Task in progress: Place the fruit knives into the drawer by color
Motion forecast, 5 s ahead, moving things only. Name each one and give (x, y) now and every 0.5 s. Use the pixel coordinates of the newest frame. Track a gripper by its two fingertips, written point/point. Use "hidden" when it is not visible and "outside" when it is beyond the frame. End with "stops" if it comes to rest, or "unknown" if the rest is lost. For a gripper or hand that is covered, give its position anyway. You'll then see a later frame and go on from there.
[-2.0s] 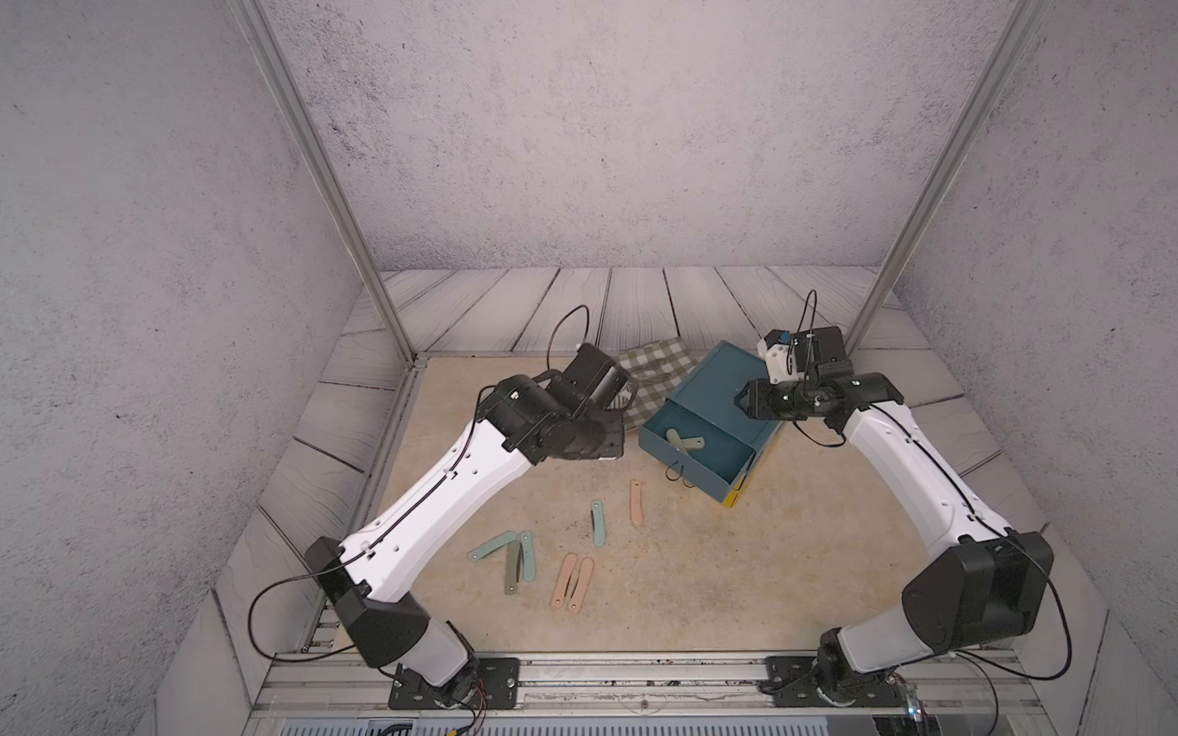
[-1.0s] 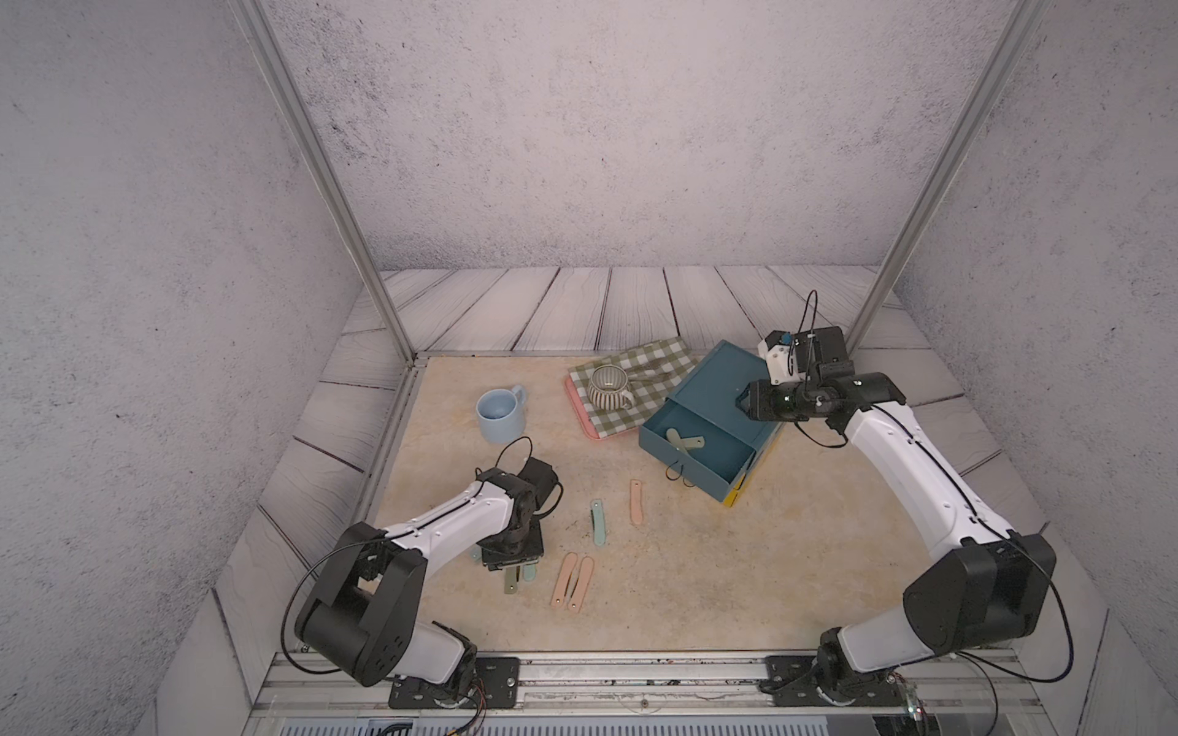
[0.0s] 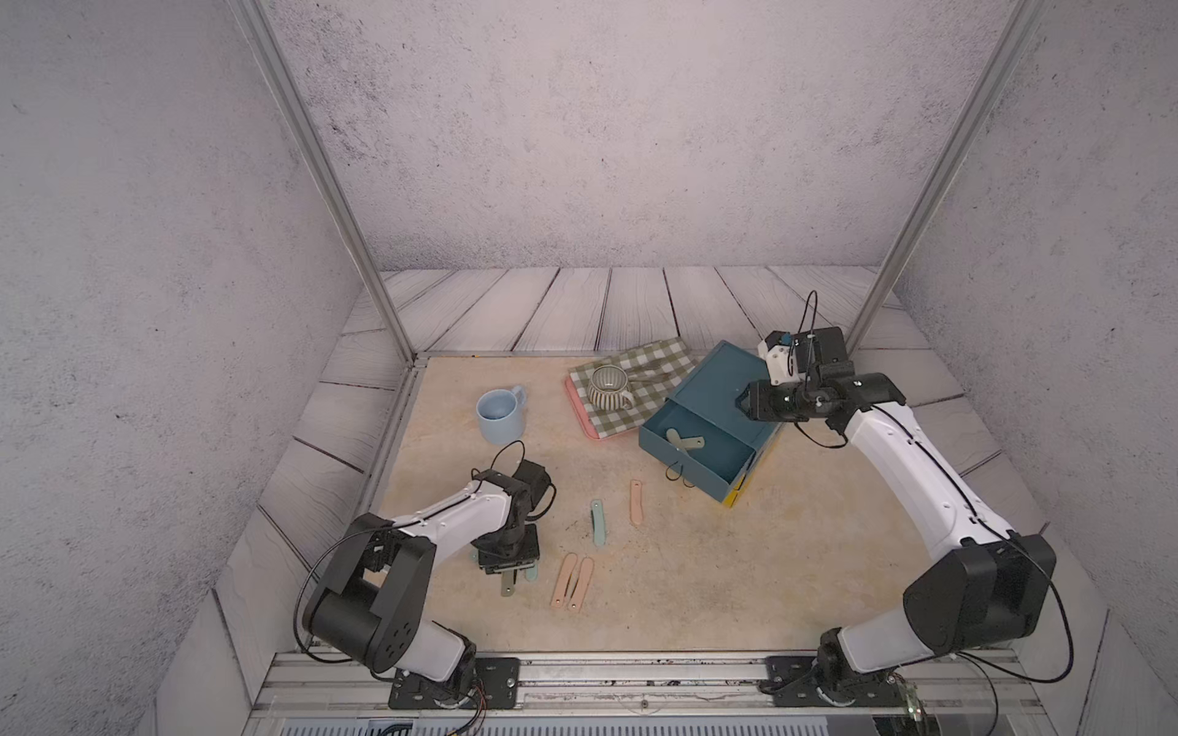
olive green fruit knife: (508, 570) (508, 570) (510, 569) (513, 564) (518, 542) (554, 508) (606, 468) (661, 432) (696, 431) (696, 436) (695, 445)
robot's left gripper: (500, 571)/(520, 568) (502, 573)/(522, 570) (509, 571)/(521, 570) (510, 567)/(522, 565) (515, 543)/(527, 541) (533, 515)/(545, 513) (592, 465)/(604, 463) (659, 429)/(671, 425) (695, 426)/(706, 421) (695, 433)/(707, 428) (694, 437)/(709, 430)

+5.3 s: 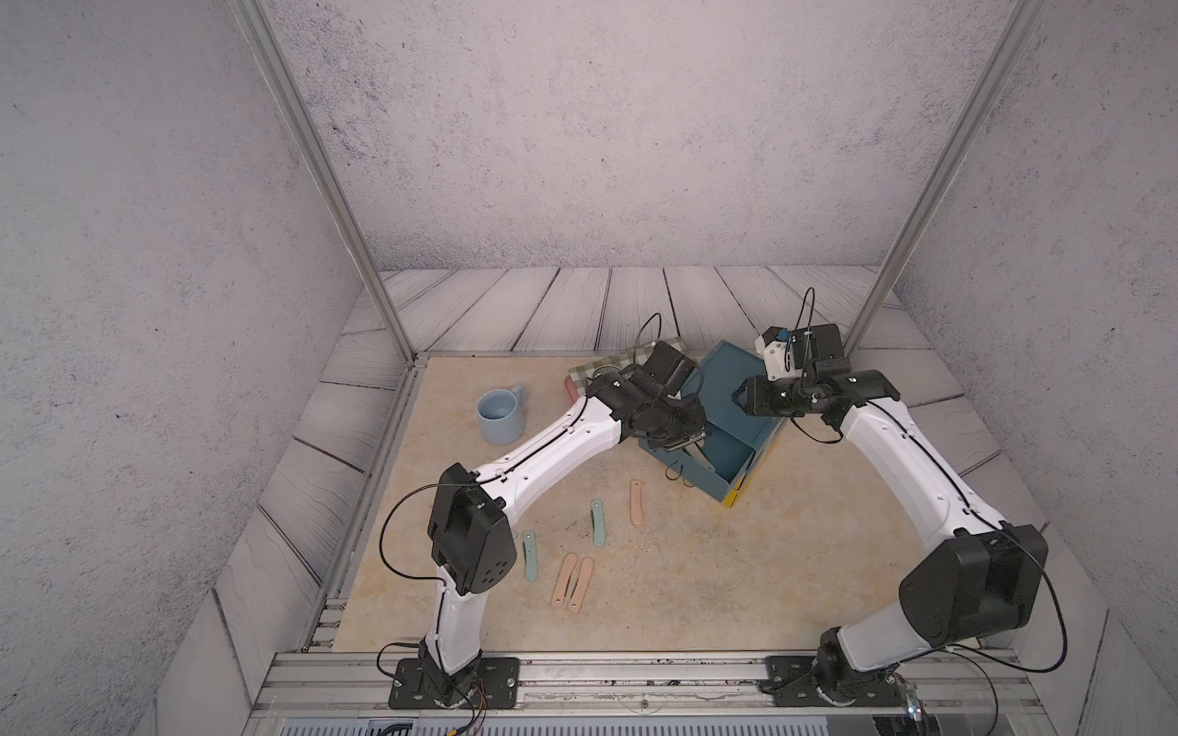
teal drawer: (698, 451) (698, 451) (698, 450) (702, 446) (712, 432) (717, 425) stops
robot's left gripper: (694, 439)/(711, 432) (714, 400)/(715, 400) (665, 494)/(666, 494) (680, 485)/(681, 485) (701, 458)/(701, 458) (707, 447)/(708, 447) (713, 440)/(713, 440) (691, 447)/(699, 446) (677, 467)/(696, 460) (688, 459)/(700, 453) (694, 456)/(697, 454)

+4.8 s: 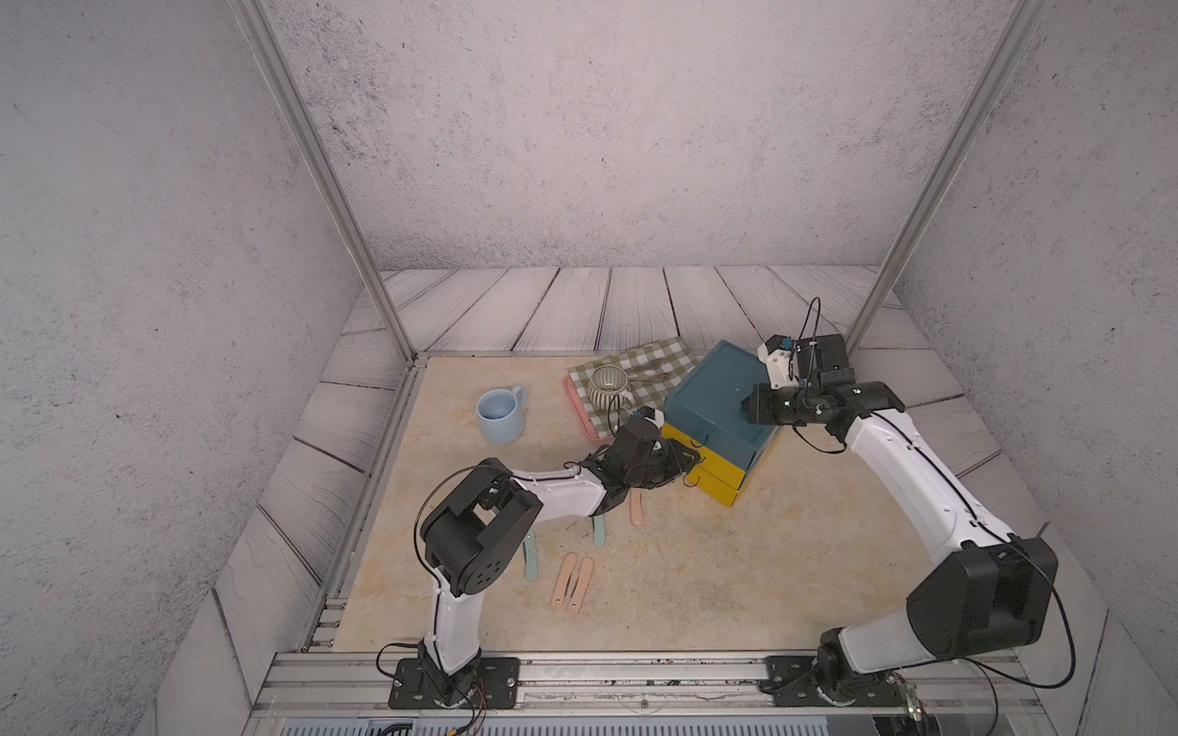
yellow drawer: (714, 443) (714, 443) (699, 463) (692, 470) stops
robot's left gripper: (691, 459)/(699, 454) (694, 457)/(696, 456) (672, 476)/(674, 475) (663, 488)/(664, 487) (645, 488)/(662, 480) (583, 501)/(608, 494) (565, 528)/(600, 527) (576, 528)/(609, 526) (579, 530)/(607, 529) (572, 530)/(596, 530) (570, 525)/(592, 528)

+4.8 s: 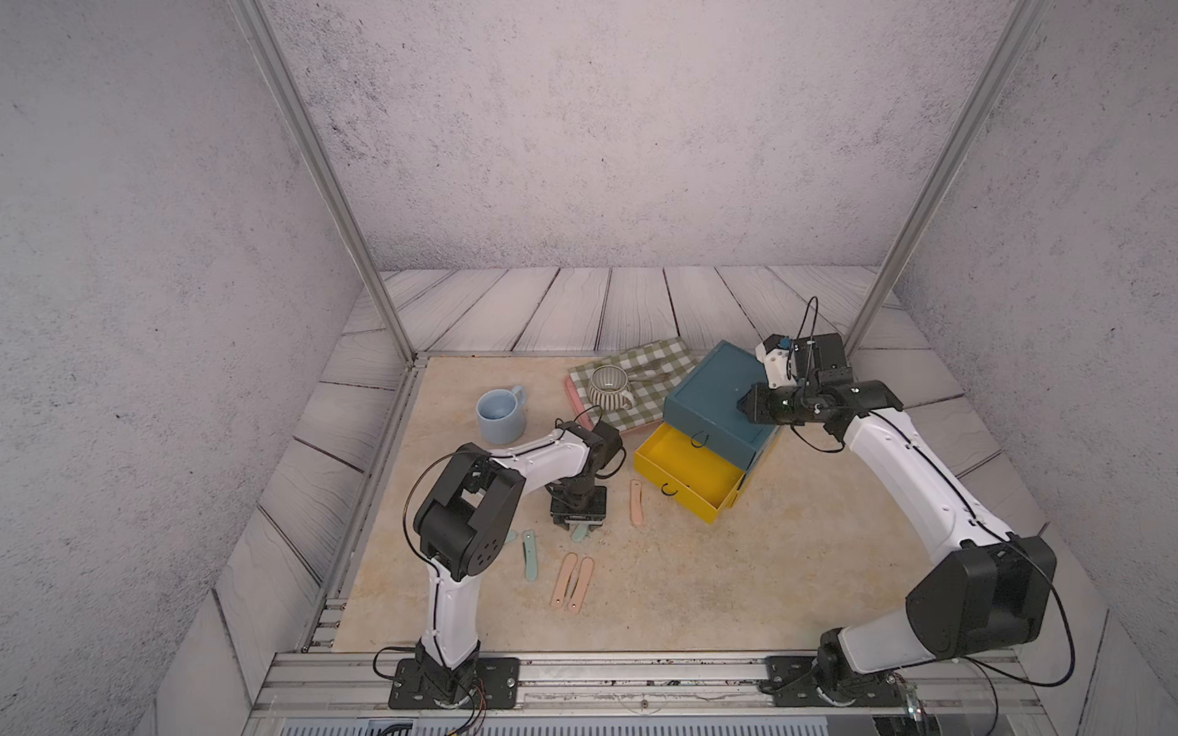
mint green fruit knife: (583, 521) (583, 521) (585, 519) (583, 517) (590, 494) (625, 471) (662, 453) (674, 457) (676, 460) (680, 462) (687, 464)
robot's left gripper: (568, 528)/(591, 529) (573, 525)/(592, 528) (579, 525)/(588, 526) (577, 522)/(587, 523) (583, 495)/(594, 494) (628, 462)/(638, 459) (664, 454)/(674, 451) (674, 458)/(684, 455) (677, 461)/(687, 458) (674, 465)/(690, 460) (677, 441)/(694, 436)

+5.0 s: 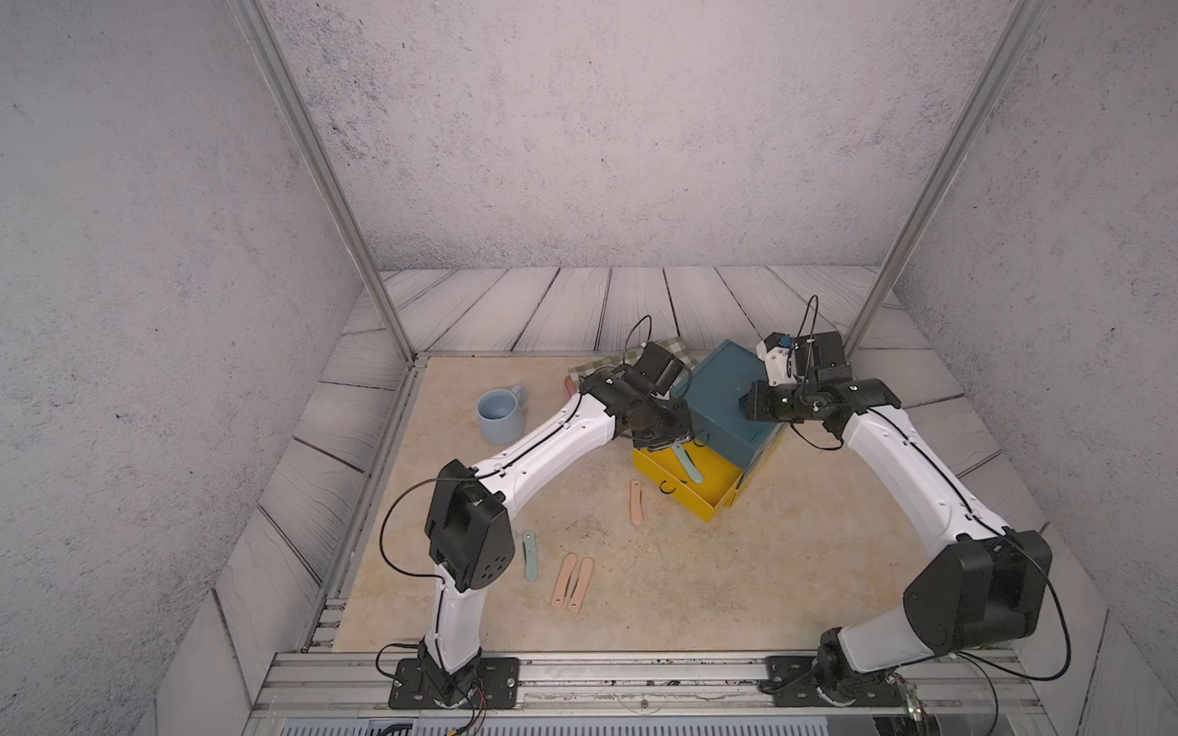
mint green fruit knife: (530, 556) (530, 556) (530, 556) (530, 556) (530, 556) (530, 556) (538, 541) (574, 498) (628, 466) (663, 458) (673, 459)
robot's left gripper: (677, 441)/(694, 436) (591, 456)/(612, 451) (519, 531)/(550, 527) (515, 557)/(547, 554) (522, 561)/(546, 556) (527, 561)/(538, 559) (533, 551)/(544, 548) (567, 497)/(577, 494) (632, 458)/(643, 455) (674, 453)/(685, 451) (681, 459)/(691, 456)

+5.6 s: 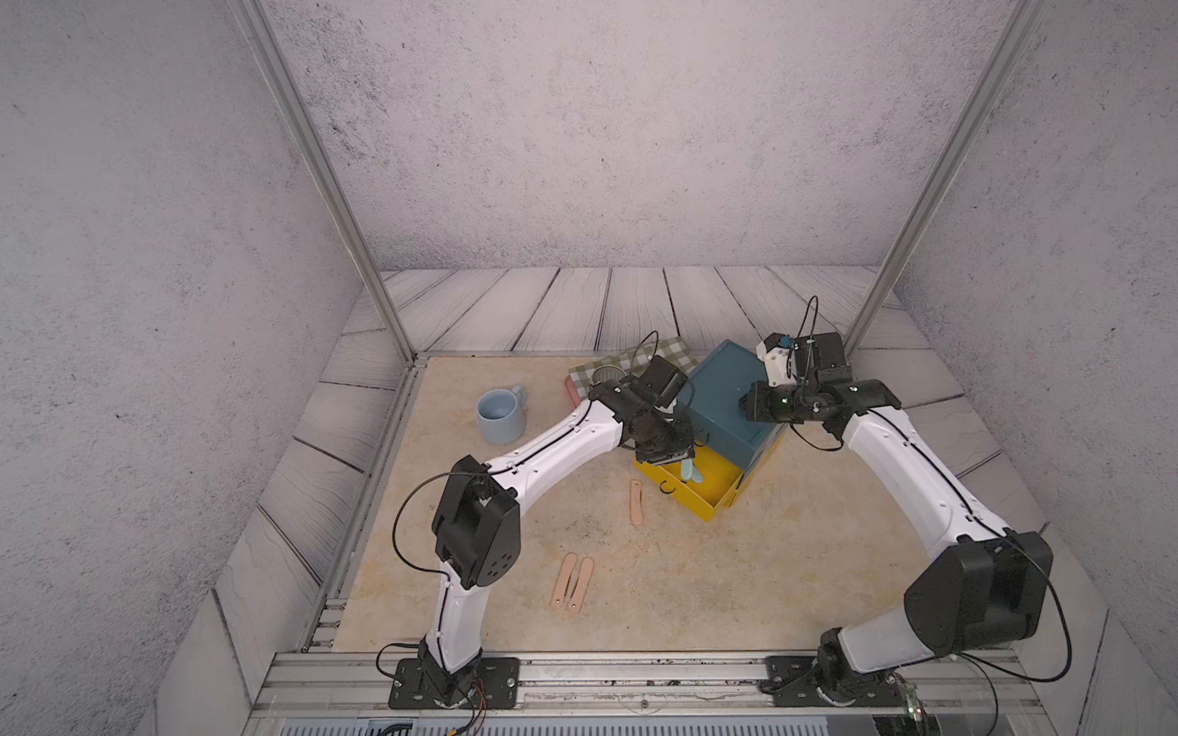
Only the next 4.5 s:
robot's left gripper: (683, 458)/(693, 455) (683, 458)/(693, 455) (678, 464)/(689, 461) (678, 464)/(688, 462) (677, 462)/(692, 458) (671, 436)/(688, 433) (524, 499)/(552, 493) (491, 550)/(524, 544) (482, 549)/(515, 543) (479, 546)/(512, 539)

